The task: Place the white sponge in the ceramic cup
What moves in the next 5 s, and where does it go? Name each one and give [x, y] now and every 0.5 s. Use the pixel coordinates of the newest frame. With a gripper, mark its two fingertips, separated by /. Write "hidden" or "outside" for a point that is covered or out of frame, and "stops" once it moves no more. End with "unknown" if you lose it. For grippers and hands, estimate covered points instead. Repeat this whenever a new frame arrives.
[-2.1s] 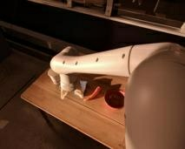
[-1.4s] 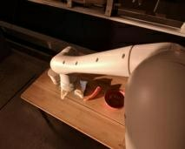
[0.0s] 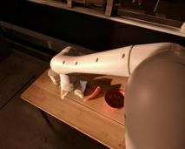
robot's right gripper: [64, 99]/[82, 97] [63, 91]/[80, 91] [68, 84]/[84, 87] [77, 82]/[92, 85] [75, 85]/[90, 84] [78, 84]/[93, 84] [77, 82]/[91, 82] [76, 83]/[90, 82] [75, 83]/[89, 83] [75, 84]/[89, 84] [80, 86]/[85, 86]

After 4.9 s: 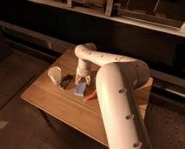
pale blue-white sponge: [80, 89] [81, 89] [79, 79] [76, 70] [72, 65] [67, 59] [63, 56] [60, 54] [58, 54] [54, 58] [51, 61]
robot's right gripper: [78, 85]/[86, 86] [82, 84]/[83, 84] [80, 72]/[81, 72] [79, 64]/[80, 64] [77, 57]/[78, 57] [71, 54]/[72, 54] [65, 54]/[66, 53] [65, 52]/[66, 52] [58, 46]/[59, 46] [47, 52]/[48, 52] [51, 57]/[52, 57]

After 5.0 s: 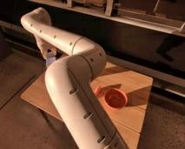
pale blue-white sponge: [51, 61] [51, 63] [51, 64] [51, 64] [52, 64] [52, 65] [52, 65] [52, 66] [53, 67] [53, 68] [53, 68]
robot's right gripper: [51, 57]/[52, 57] [52, 59]/[53, 58] [51, 60]/[52, 60] [51, 61]/[52, 60] [51, 61]/[52, 60] [52, 62]/[53, 62] [51, 61]/[52, 60] [51, 60]/[52, 60] [53, 64]/[54, 63] stops

